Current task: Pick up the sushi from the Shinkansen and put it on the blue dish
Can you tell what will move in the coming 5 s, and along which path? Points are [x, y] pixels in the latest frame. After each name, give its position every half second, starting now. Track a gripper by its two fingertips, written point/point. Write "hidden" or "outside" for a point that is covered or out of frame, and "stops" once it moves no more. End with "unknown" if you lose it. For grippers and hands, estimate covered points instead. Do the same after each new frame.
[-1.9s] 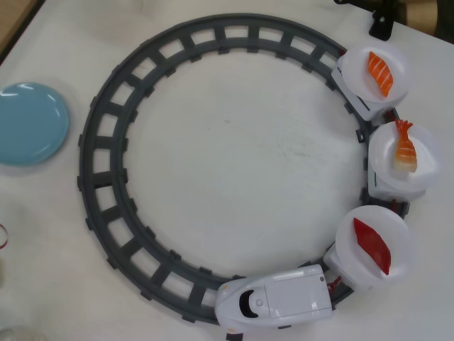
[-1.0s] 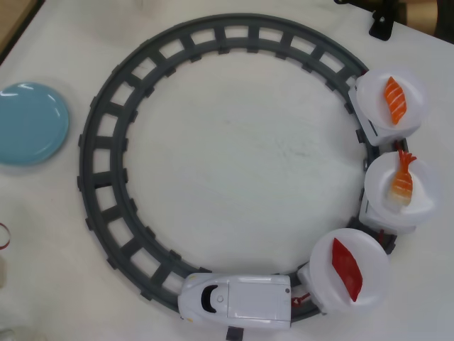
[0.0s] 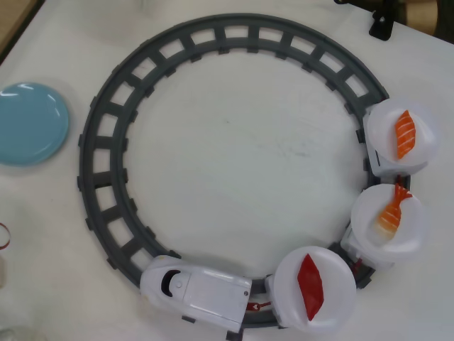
shrimp sushi: [391, 215] [382, 230] [371, 246] [357, 259] [341, 271] [324, 280] [306, 288] [287, 292] [265, 294] [245, 293] [241, 305]
white toy Shinkansen engine: [196, 293] [179, 284] [161, 274] [146, 262] [133, 249] [122, 234] [113, 218] [107, 200] [102, 183] [98, 165] [97, 148]
red tuna sushi: [310, 287] [290, 292] [269, 296] [247, 296] [226, 293] [205, 289] [186, 281] [168, 272] [151, 260] [137, 247] [124, 232]
orange salmon sushi: [405, 134] [406, 152] [406, 170] [401, 188] [396, 205] [387, 221] [377, 237] [366, 250] [351, 263] [335, 274] [318, 282]
train car with white plate: [313, 289] [294, 295] [273, 299] [251, 299] [230, 298] [210, 294] [191, 287] [173, 279] [155, 269] [140, 256] [127, 242]
train car with white plate: [387, 224] [377, 239] [365, 254] [351, 267] [335, 278] [317, 287] [299, 294] [279, 298] [257, 300] [236, 299] [218, 296]
train car with white plate: [401, 136] [403, 153] [404, 171] [401, 189] [397, 206] [389, 222] [380, 237] [368, 251] [355, 265] [339, 276] [323, 285]
white robot gripper: outside outside outside [13, 196]/[27, 196] [79, 220]/[100, 228] [125, 265]/[144, 282] [150, 282]/[164, 313] [206, 290]/[225, 332] [212, 298]/[229, 339] [213, 280]/[226, 325] [217, 290]/[223, 320]

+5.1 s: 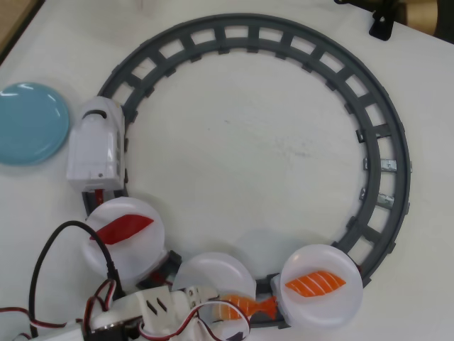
shrimp sushi: [240, 308] [181, 234] [122, 161] [1, 81] hidden [2, 113] [6, 117] [6, 120] [13, 123] stops
white toy Shinkansen engine: [96, 145] [100, 129] [104, 113] [109, 99] [117, 86] [128, 73] [139, 61] [153, 51] [167, 41] [183, 33] [199, 27]
red tuna sushi: [121, 229] [113, 212] [105, 195] [98, 176] [95, 158] [94, 140] [97, 122] [101, 105] [107, 89] [115, 74] [126, 59]
orange salmon sushi: [315, 283] [295, 289] [275, 294] [254, 296] [233, 293] [211, 289] [192, 283] [172, 273] [155, 261] [139, 249] [125, 233]
train car with white plate: [124, 239] [114, 223] [104, 207] [98, 188] [94, 170] [92, 152] [93, 134] [97, 118] [103, 102] [112, 86] [122, 71]
train car with white plate: [214, 295] [194, 288] [175, 281] [157, 270] [140, 257] [126, 242] [114, 226] [105, 209] [98, 191] [94, 173] [92, 153]
train car with white plate: [320, 287] [300, 292] [281, 298] [260, 300] [238, 298] [216, 295] [196, 290] [176, 282] [159, 271] [143, 259] [129, 244]
white robot gripper: [218, 293]/[223, 320] [155, 222]/[160, 246] [93, 151]/[98, 173] outside outside outside outside outside outside outside outside

